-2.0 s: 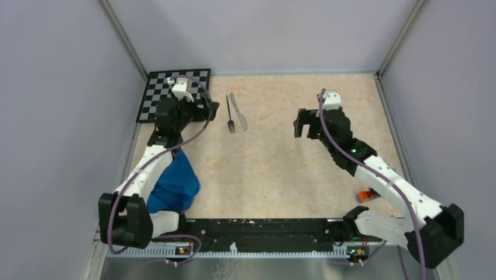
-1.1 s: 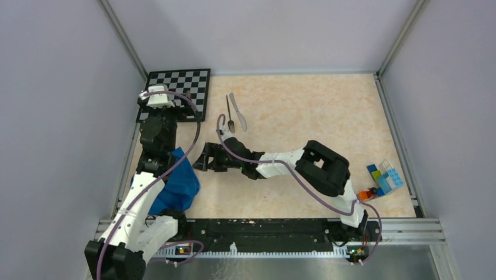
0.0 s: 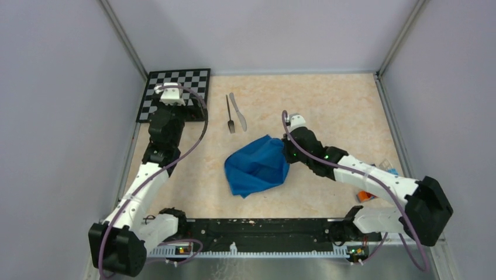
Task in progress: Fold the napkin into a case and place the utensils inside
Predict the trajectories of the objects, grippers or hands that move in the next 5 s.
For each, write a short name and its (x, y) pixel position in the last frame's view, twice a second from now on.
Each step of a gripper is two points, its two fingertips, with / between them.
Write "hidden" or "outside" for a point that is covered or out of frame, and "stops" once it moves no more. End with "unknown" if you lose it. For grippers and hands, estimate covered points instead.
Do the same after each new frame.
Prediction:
blue napkin: (257, 166) (250, 166) (246, 171) (246, 173) (249, 172) (256, 170) (258, 162) (259, 153) (259, 147) stops
robot's left gripper: (177, 95)/(200, 96) (178, 96)/(201, 97) (195, 94)/(216, 97) (211, 158)/(226, 151) (218, 181)/(228, 171) (236, 175)/(237, 174) (209, 106)/(209, 106) (217, 174)/(217, 174) (208, 168)/(220, 158) (197, 157)/(209, 148) (196, 162)/(208, 152)
robot's right gripper: (283, 151)/(284, 151) (238, 159)/(245, 152) (263, 147)/(273, 147) (242, 156)/(251, 156) (236, 163)/(236, 163) (257, 156)/(257, 156) (308, 93)/(308, 94) (316, 144)/(325, 147) (295, 115)/(308, 116) (285, 103)/(296, 101) (284, 111)/(288, 110)

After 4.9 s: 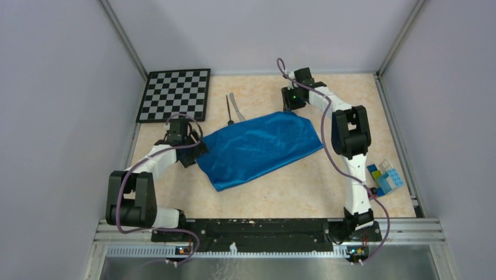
robot's left gripper: (196, 161)/(208, 151) (197, 162)/(210, 152) (201, 162)/(214, 152) (202, 162)/(215, 152) (202, 161)/(216, 152) (204, 161)/(217, 152) (204, 161)/(217, 151) (204, 161)/(217, 151) (204, 162)/(216, 153) (206, 161)/(216, 154) (199, 158)/(206, 152)
robot's right gripper: (284, 111)/(289, 110) (279, 115)/(288, 113) (275, 116)/(284, 115) (276, 117)/(286, 116) (275, 132)/(284, 126) (273, 132)/(284, 132) (292, 127)/(297, 132) (292, 130)/(297, 136) (289, 128)/(292, 131) (274, 129)/(276, 133) (277, 130)/(277, 130)

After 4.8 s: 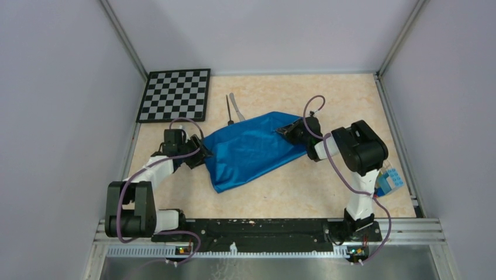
blue napkin: (258, 149) (257, 149) (257, 149) (254, 129) (255, 111) (277, 124) (299, 137) (308, 134) (312, 125) stops
robot's left gripper: (205, 161)/(213, 154) (195, 157)/(201, 152) (199, 167)/(204, 161) (204, 161)/(204, 161) (187, 106)/(187, 106) (181, 92)/(181, 92) (249, 84)/(249, 84) (248, 90)/(259, 89) (260, 132)/(273, 135) (266, 148)/(273, 148) (269, 155)/(277, 155)
robot's right gripper: (276, 130)/(276, 130) (278, 130)/(278, 130) (278, 130)/(278, 130) (278, 126)/(278, 126) (321, 93)/(321, 93) (389, 97)/(389, 97) (366, 94)/(366, 94) (344, 84)/(357, 90) (292, 126)/(306, 129) (292, 132)/(302, 135) (295, 134)/(305, 136)

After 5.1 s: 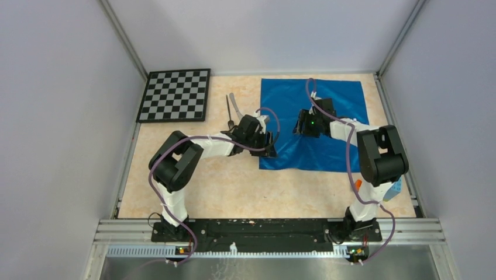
blue napkin: (313, 125) (301, 128) (299, 128) (299, 128) (299, 128) (299, 128) (296, 129) stops
robot's left gripper: (268, 155)/(276, 156) (246, 145)/(257, 144) (242, 144)/(253, 143) (242, 144)/(254, 143) (242, 144)/(254, 143) (242, 144)/(254, 144) (240, 148)/(253, 147) (224, 161)/(240, 154) (233, 173)/(242, 166) (231, 171)/(239, 165) (231, 172)/(238, 167)
robot's right gripper: (293, 133)/(302, 135) (290, 141)/(303, 143) (334, 158)/(346, 167) (340, 179)/(349, 187) (339, 178)/(347, 186) (338, 178)/(343, 184) (341, 181)/(341, 181) (346, 181)/(346, 181) stops

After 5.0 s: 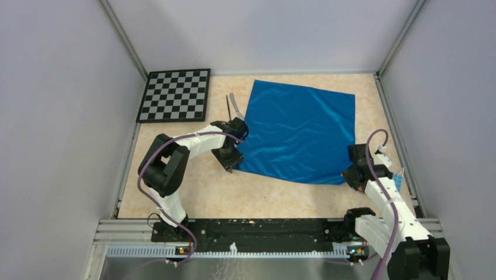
blue napkin: (298, 132) (298, 132) (307, 130) (308, 159) (293, 155) (300, 140) (300, 136) (300, 130) (301, 138) (300, 143) (300, 145)
robot's left gripper: (231, 172)/(237, 167) (236, 168)/(236, 168) (249, 148)/(249, 148) (218, 109)/(218, 109) (252, 74)/(252, 74) (263, 85)/(263, 85) (261, 85)/(261, 85) (253, 81)/(253, 81) (255, 111)/(255, 111) (250, 136)/(250, 136) (244, 155)/(244, 155)
robot's right gripper: (348, 179)/(348, 179) (348, 178)/(348, 178) (355, 152)/(356, 152) (392, 143)/(393, 143) (372, 108)/(372, 108) (353, 100)/(353, 100) (349, 87)/(349, 87) (346, 82)/(346, 82) (352, 106)/(352, 106) (347, 138)/(347, 138) (352, 148)/(353, 148)

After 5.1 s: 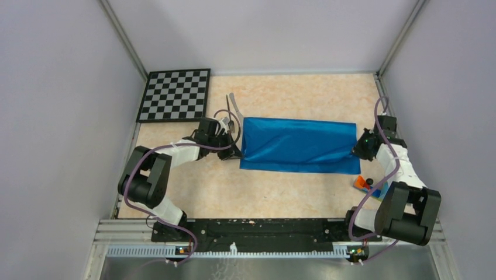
blue napkin: (300, 145) (300, 146) (300, 147) (300, 147) (300, 147) (299, 149) (301, 148) (306, 146) (310, 145) (307, 141) (305, 136)
robot's left gripper: (244, 156)/(244, 156) (244, 160)/(244, 160) (243, 162)/(243, 162) (242, 165)/(242, 165) (242, 167)/(242, 167) (238, 164)/(243, 162) (249, 162)/(254, 160) (260, 161)/(265, 159) (260, 130)/(269, 127) (272, 131)/(280, 129) (266, 126)/(275, 123)
robot's right gripper: (353, 153)/(353, 153) (354, 160)/(355, 160) (356, 162)/(356, 162) (356, 166)/(356, 166) (357, 168)/(357, 168) (357, 156)/(368, 165) (344, 148)/(354, 156) (351, 146)/(357, 153) (347, 134)/(357, 143) (348, 122)/(359, 131) (329, 107)/(340, 112)

